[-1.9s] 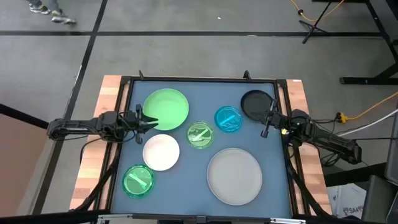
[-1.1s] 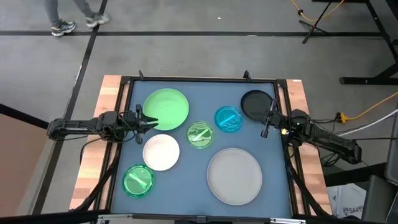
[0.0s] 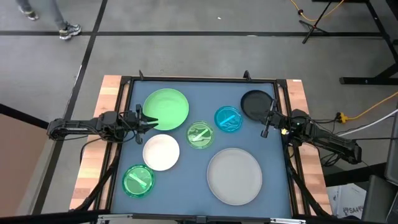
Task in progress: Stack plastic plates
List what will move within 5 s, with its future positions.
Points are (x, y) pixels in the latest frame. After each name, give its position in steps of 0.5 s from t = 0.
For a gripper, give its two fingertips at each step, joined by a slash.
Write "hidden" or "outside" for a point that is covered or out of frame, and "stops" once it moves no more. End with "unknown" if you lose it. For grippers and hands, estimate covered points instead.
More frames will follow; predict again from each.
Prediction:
robot's left gripper: (158, 121)/(158, 124) (158, 121)/(158, 124) (158, 120)/(158, 124) (158, 119)/(158, 123) (158, 118)/(158, 123) (157, 114)/(159, 125) (157, 113)/(159, 125) (157, 112)/(158, 124) (148, 99)/(150, 111) (138, 88)/(144, 96) (136, 79)/(144, 85)

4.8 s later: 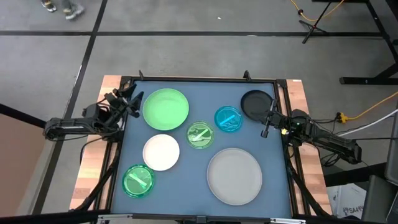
robot's left gripper: (137, 84)/(144, 91) (136, 71)/(147, 76) (151, 64)/(161, 70) (155, 75)/(164, 80) (151, 87)/(160, 92) (149, 95)/(158, 100) (150, 95)/(158, 100) (151, 96)/(157, 99) (152, 97)/(156, 98) stops

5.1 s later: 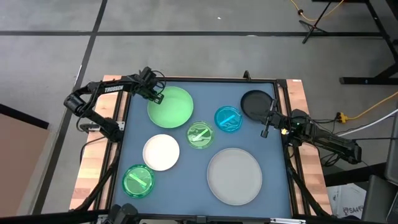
large light green plate: (170, 107) (172, 106) (175, 106) (182, 108) (194, 123) (204, 134) (211, 143) (222, 156) (230, 164) (233, 168) (234, 171)
robot's left gripper: (155, 97)/(155, 98) (156, 95)/(156, 96) (159, 95)/(159, 95) (166, 98)/(166, 98) (179, 111)/(179, 111) (190, 121)/(190, 121) (194, 129)/(194, 129) (202, 137)/(202, 137) (218, 150)/(218, 150) stops

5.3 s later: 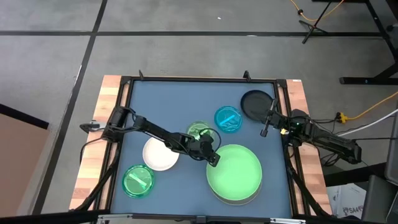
robot's left gripper: (216, 155)/(216, 155) (216, 156)/(216, 156) (217, 155)/(218, 156) (218, 155)/(219, 156) (217, 154)/(220, 156) (217, 153)/(220, 156) (216, 148)/(219, 151) (210, 132)/(212, 137) (192, 114)/(193, 119) (175, 112)/(177, 117) (171, 116)/(172, 121)

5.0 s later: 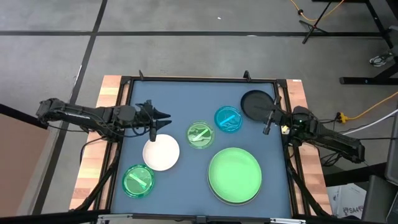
black plate: (257, 105) (257, 105) (257, 105) (257, 105) (257, 105) (257, 105) (257, 104) (255, 103) (255, 102) (256, 101) (250, 93)
robot's right gripper: (253, 111)/(255, 106) (251, 109)/(253, 104) (247, 114)/(249, 109) (247, 119)/(248, 114) (248, 120)/(249, 115) (250, 120)/(251, 116) (250, 118)/(251, 116) (251, 117)/(251, 117) (251, 117)/(251, 117) (253, 116)/(253, 116) (248, 106)/(248, 106)

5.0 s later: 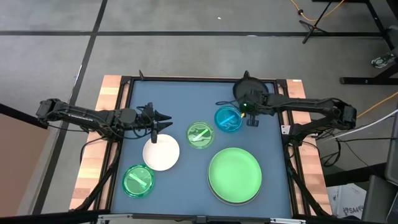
black plate: (251, 93) (238, 93) (229, 117) (226, 145) (234, 165) (237, 174) (235, 175) stops
robot's right gripper: (249, 107)/(249, 107) (239, 108)/(239, 108) (234, 132)/(234, 132) (241, 160)/(241, 160) (252, 177)/(252, 177) (257, 183)/(257, 183) (253, 184)/(253, 184) stops

